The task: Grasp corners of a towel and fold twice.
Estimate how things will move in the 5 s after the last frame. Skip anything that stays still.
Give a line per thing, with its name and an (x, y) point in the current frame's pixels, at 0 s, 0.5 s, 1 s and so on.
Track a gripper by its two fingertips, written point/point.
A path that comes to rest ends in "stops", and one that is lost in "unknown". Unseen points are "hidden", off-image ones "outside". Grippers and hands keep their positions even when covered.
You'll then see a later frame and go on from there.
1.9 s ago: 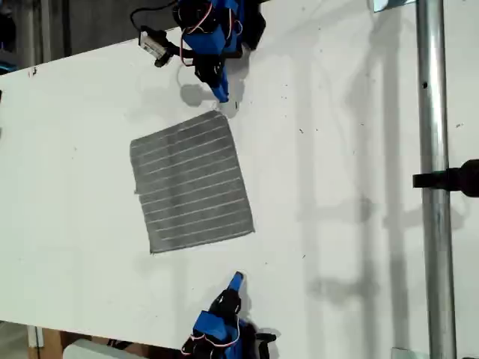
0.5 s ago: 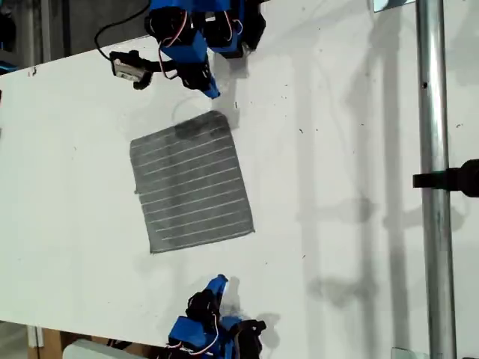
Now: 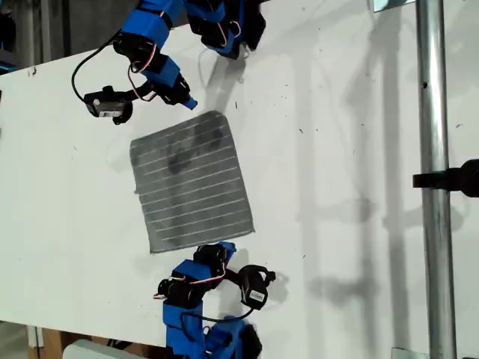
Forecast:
gray striped towel: (192, 182) (192, 182) (192, 182) (193, 180) (194, 180) (194, 182) (195, 184) (195, 184) (193, 185) (199, 188) (222, 193)
robot's left gripper: (231, 241)/(231, 241) (232, 236)/(231, 241) (231, 242)/(230, 249) (230, 245)/(229, 251) (229, 226)/(229, 231) (245, 220)/(243, 226) (251, 221)/(248, 234) (245, 224)/(240, 241) (249, 220)/(248, 223) (253, 228)/(253, 229) (273, 241)/(273, 241)
robot's right gripper: (191, 105)/(190, 103) (194, 112)/(183, 95) (210, 116)/(200, 101) (207, 116)/(206, 115) (216, 123)/(216, 122) (216, 130)/(216, 130) (217, 133)/(217, 133) (217, 133)/(217, 133) (219, 132)/(219, 132) (226, 129)/(226, 129) (253, 128)/(253, 128)

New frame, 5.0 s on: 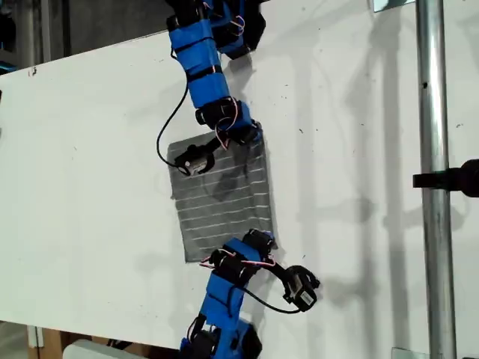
gray striped towel: (222, 193) (219, 204) (204, 208) (196, 209) (204, 205) (207, 202) stops
robot's left gripper: (273, 241)/(273, 241) (260, 255)/(260, 255) (199, 265)/(199, 266) (195, 264)/(195, 264) (218, 261)/(218, 264) (221, 270)/(222, 280) (217, 280)/(219, 284) (233, 274)/(233, 274) (236, 272)/(236, 273) stops
robot's right gripper: (253, 128)/(253, 128) (243, 137)/(242, 137) (180, 154)/(180, 154) (175, 151)/(175, 150) (199, 142)/(199, 142) (198, 136)/(191, 124) (195, 97)/(197, 83) (219, 95)/(223, 84) (195, 109)/(197, 93) (192, 126)/(191, 108) (191, 145)/(190, 129)

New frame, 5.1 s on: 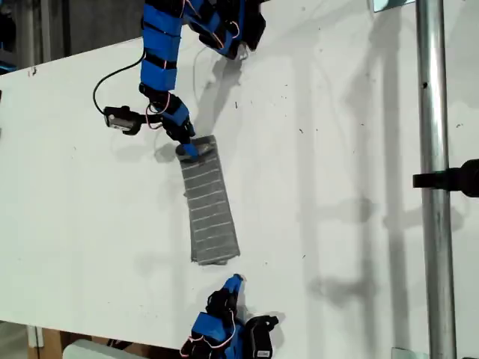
gray striped towel: (207, 201) (207, 201) (207, 201) (207, 201) (207, 201) (208, 201) (209, 201) (209, 201) (210, 209) (212, 204) (220, 152)
robot's right gripper: (190, 140)/(189, 123) (185, 122)/(183, 99) (192, 132)/(190, 109) (192, 151)/(190, 133) (197, 155)/(195, 143) (190, 139)/(188, 122) (193, 134)/(192, 116) (196, 144)/(196, 126) (199, 161)/(198, 144) (201, 162)/(201, 161) (205, 110)/(205, 109)

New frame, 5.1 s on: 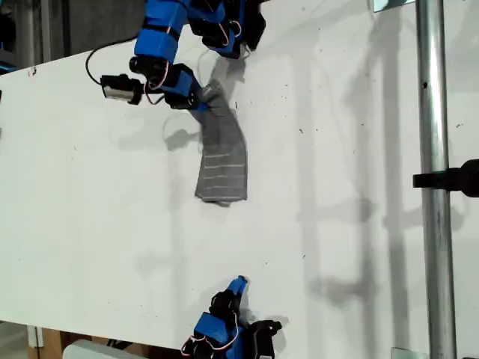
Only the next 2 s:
gray striped towel: (222, 145) (222, 158) (223, 165) stops
robot's right gripper: (202, 106)/(202, 106) (203, 163)/(203, 159) (176, 178)/(177, 174) (209, 108)/(209, 108) (223, 96)/(226, 88)

